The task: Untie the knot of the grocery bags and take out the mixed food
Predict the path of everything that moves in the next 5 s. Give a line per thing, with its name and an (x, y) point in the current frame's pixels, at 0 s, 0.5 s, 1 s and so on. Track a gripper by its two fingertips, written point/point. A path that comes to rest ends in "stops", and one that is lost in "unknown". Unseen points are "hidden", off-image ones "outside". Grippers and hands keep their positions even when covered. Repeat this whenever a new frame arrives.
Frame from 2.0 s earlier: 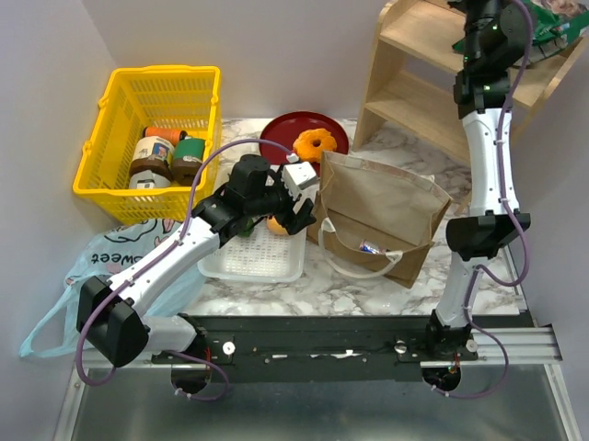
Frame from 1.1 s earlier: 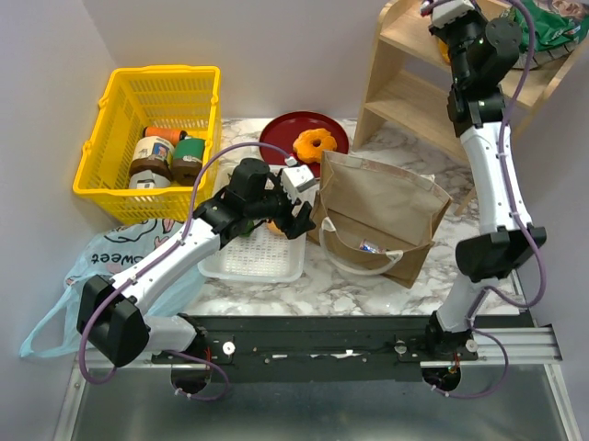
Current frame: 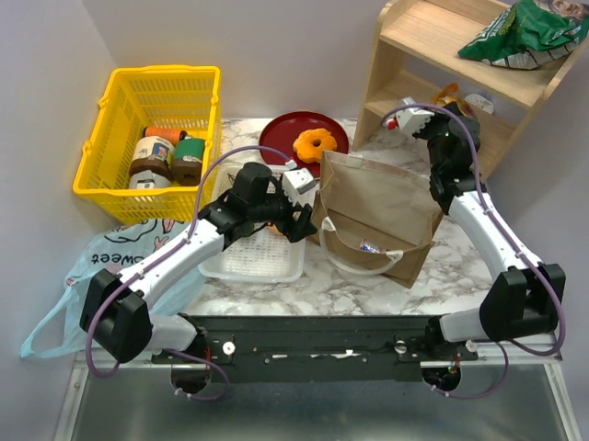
orange snack bag: (454, 108) (463, 114) (473, 120) (480, 124) stops
brown tote bag: (378, 217) (378, 217) (378, 217) (378, 217) (378, 216) (379, 218) (375, 231) (375, 242) (375, 238) (375, 235) (371, 229)
blue and silver drink can: (375, 249) (375, 249) (375, 249) (375, 249) (375, 249) hidden (381, 256) (383, 252) (385, 235) (387, 232) hidden
robot's left gripper: (303, 209)/(317, 230) (303, 210)/(317, 230) (303, 213)/(316, 233) (305, 210)/(319, 230) (315, 176)/(328, 200) (350, 127)/(361, 152) (356, 145)/(356, 175) (352, 205)/(352, 205) (344, 212)/(344, 212) (354, 207)/(354, 207) (357, 200)/(357, 200)
robot's right gripper: (450, 102)/(450, 102) (436, 115)/(436, 115) (460, 121)/(460, 121) (441, 122)/(453, 105) (421, 125)/(443, 105) (391, 223)/(398, 213) (393, 257)/(398, 246) (392, 257)/(398, 244) (399, 263)/(403, 246) (385, 249)/(386, 230) (383, 237)/(384, 214)

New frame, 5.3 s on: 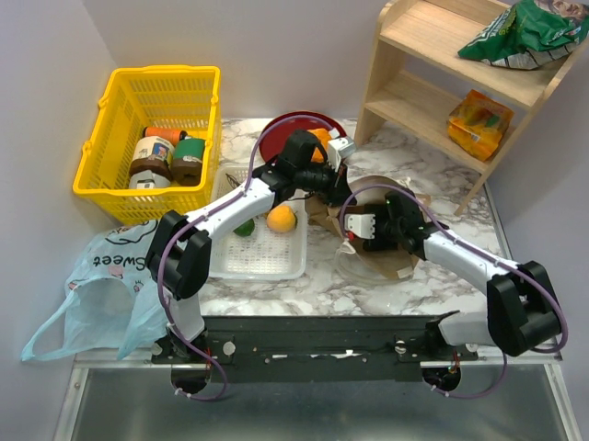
brown tote bag: (370, 228) (371, 227) (377, 232) (384, 240) (383, 237) (380, 228) (381, 217) (383, 209) (385, 204) (388, 196) (386, 195)
blue and silver drink can: hidden hidden hidden (397, 237) hidden hidden hidden (402, 221) (394, 216) (386, 157) (369, 162)
robot's left gripper: (357, 201)/(357, 201) (357, 202)/(357, 202) (355, 201)/(355, 201) (361, 215)/(361, 215) (359, 205)/(359, 205) (350, 195)/(358, 203) (330, 187)/(342, 190) (330, 186)/(341, 188) (327, 163)/(336, 175) (348, 154)/(355, 183) (356, 138)/(368, 165)
robot's right gripper: (380, 236)/(381, 212) (385, 216)/(385, 214) (391, 212)/(391, 212) (389, 272)/(388, 267) (379, 251)/(383, 235) (393, 239)/(400, 223) (396, 234)/(401, 218) (396, 226)/(399, 215) (389, 222)/(395, 207) (379, 163)/(389, 146) (358, 171)/(365, 156)

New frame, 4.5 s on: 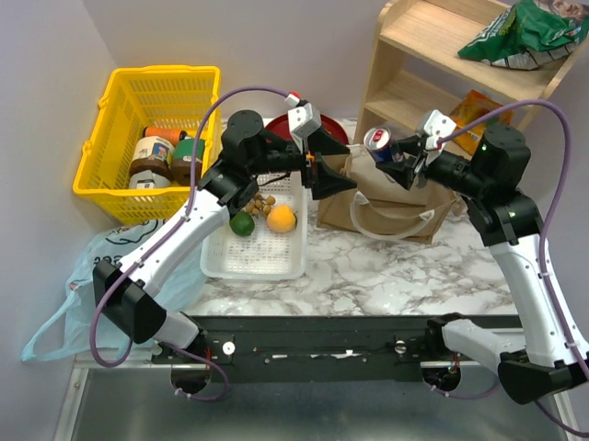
brown tote bag: (388, 196) (386, 195) (386, 194) (386, 194) (388, 194) (458, 236) (485, 243) (496, 244) stops
blue and silver drink can: (387, 156) (370, 162) (354, 160) (340, 153) (332, 140) (338, 139) (377, 156) (397, 165) (404, 165) (408, 163) (410, 162)
robot's left gripper: (349, 150)/(356, 181) (357, 138)/(368, 164) (362, 145)/(366, 160) (338, 136)/(344, 150) (329, 121)/(336, 137) (333, 120)/(343, 132) (388, 144)/(397, 157) (392, 154)/(402, 165) (401, 155)/(411, 166) (400, 148)/(415, 165) (399, 145)/(417, 164)
robot's right gripper: (377, 162)/(387, 145) (358, 171)/(365, 156) (353, 174)/(367, 150) (383, 235)/(391, 203) (395, 219)/(395, 219) (463, 264)/(463, 264) (479, 287)/(511, 268) (478, 279)/(513, 259) (471, 279)/(506, 259) (469, 279)/(503, 258) (466, 280)/(499, 260)

